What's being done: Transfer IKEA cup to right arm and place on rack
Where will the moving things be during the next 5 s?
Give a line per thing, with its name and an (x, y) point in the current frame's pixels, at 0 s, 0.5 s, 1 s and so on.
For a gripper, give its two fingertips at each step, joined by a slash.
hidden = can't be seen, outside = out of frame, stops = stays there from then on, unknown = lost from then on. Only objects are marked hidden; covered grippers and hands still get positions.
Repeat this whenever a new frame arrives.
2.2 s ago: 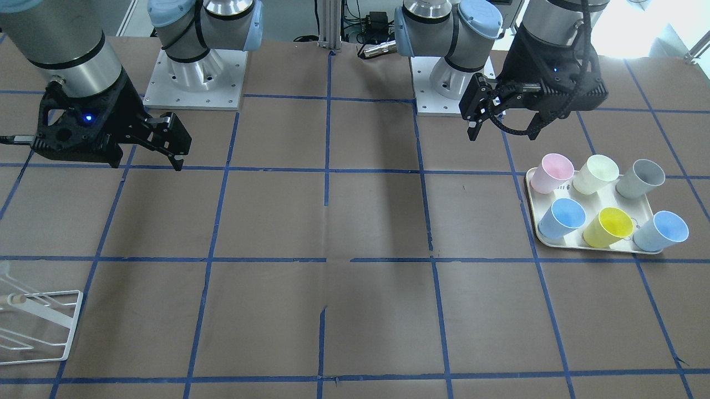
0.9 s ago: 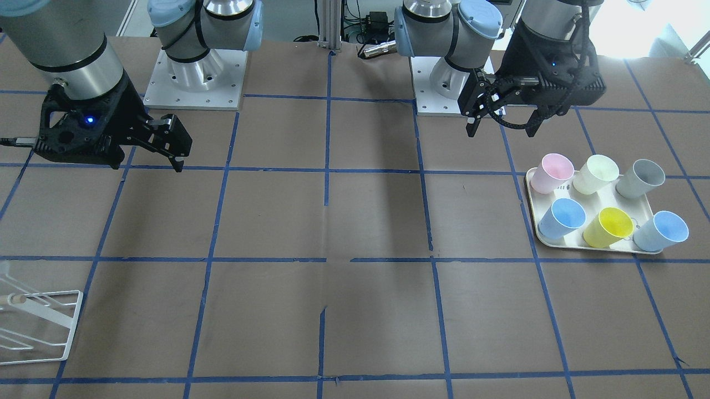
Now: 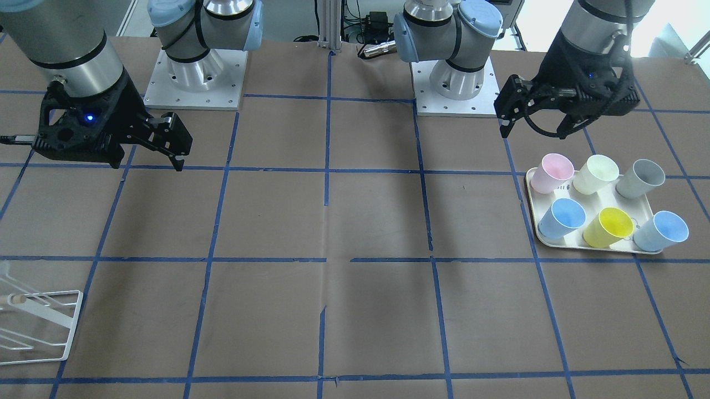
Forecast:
yellow cup: (608, 227) (608, 227) (608, 227) (608, 227) (608, 227) (608, 227) (608, 227) (608, 227) (611, 227) (614, 226) (617, 213)
robot's left gripper: (556, 137)/(504, 136) (614, 158)/(567, 152) (670, 197)/(624, 185) (676, 220)/(633, 206) (657, 229)/(618, 216) (652, 235)/(614, 223) (644, 236)/(609, 225) (639, 235)/(612, 227) (626, 232)/(622, 231) (633, 231)/(632, 231) (654, 223)/(653, 223)

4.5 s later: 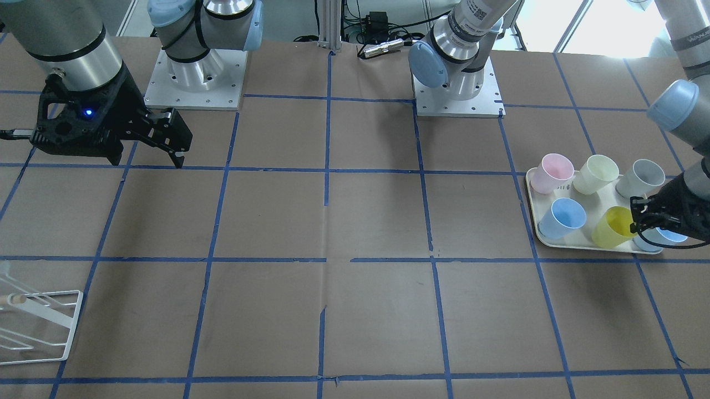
yellow cup: (614, 226) (617, 213) (593, 197) (491, 172) (403, 144) (344, 122) (300, 101) stops
robot's left gripper: (633, 231)/(631, 231) (654, 223)/(653, 223) (625, 203)/(624, 203) (509, 182)/(508, 182) (419, 157)/(419, 156) (349, 133)/(348, 132) (307, 116)/(307, 115) stops
robot's right gripper: (178, 163)/(122, 161) (178, 163)/(122, 160) (178, 163)/(121, 160) (181, 164)/(126, 162) (178, 154)/(135, 156) (203, 130)/(183, 140) (220, 114)/(220, 138) (232, 105)/(238, 124) (255, 98)/(256, 114) (269, 91)/(267, 109) (273, 89)/(270, 106)

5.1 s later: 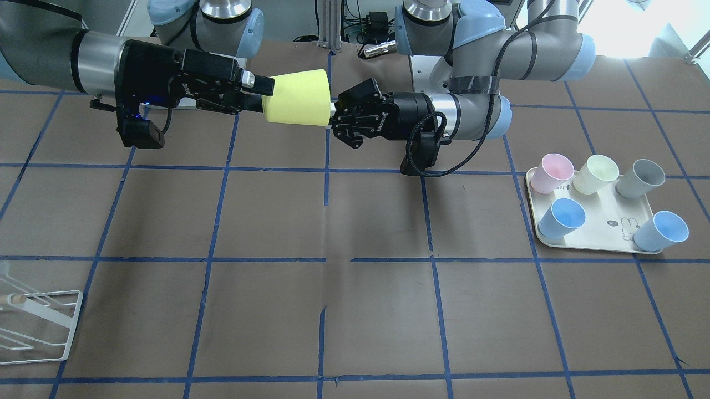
yellow cup: (297, 98) (297, 98) (297, 98) (296, 99) (271, 105) (207, 137) (124, 182) (62, 220) (40, 241) (19, 263) (10, 275)
robot's left gripper: (304, 115)/(304, 114) (305, 115)/(305, 114) (305, 115)/(305, 114) (305, 125)/(309, 106) (314, 136)/(322, 98) (340, 151)/(342, 115) (387, 183)/(371, 160) (473, 215)/(434, 208) (536, 164)/(483, 164) (540, 135)/(481, 137) (540, 134)/(480, 136)
robot's right gripper: (274, 89)/(271, 105) (279, 88)/(276, 103) (280, 90)/(276, 103) (279, 91)/(275, 104) (261, 95)/(256, 107) (207, 117)/(195, 125) (133, 166)/(107, 167) (44, 217)/(4, 214) outside outside (1, 260)/outside

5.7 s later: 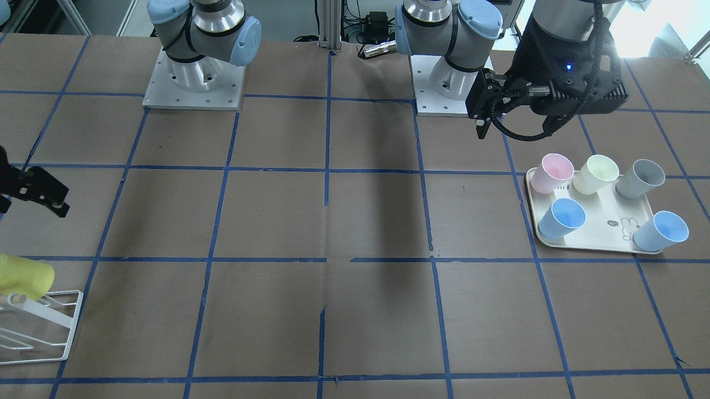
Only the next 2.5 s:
robot's left gripper: (542, 133)/(482, 135) (542, 133)/(481, 136) (539, 135)/(479, 137) (519, 145)/(463, 145) (509, 152)/(456, 152) (518, 148)/(464, 148)
robot's right gripper: (63, 213)/(9, 209) (144, 179)/(93, 170) (182, 155)/(131, 146) stops

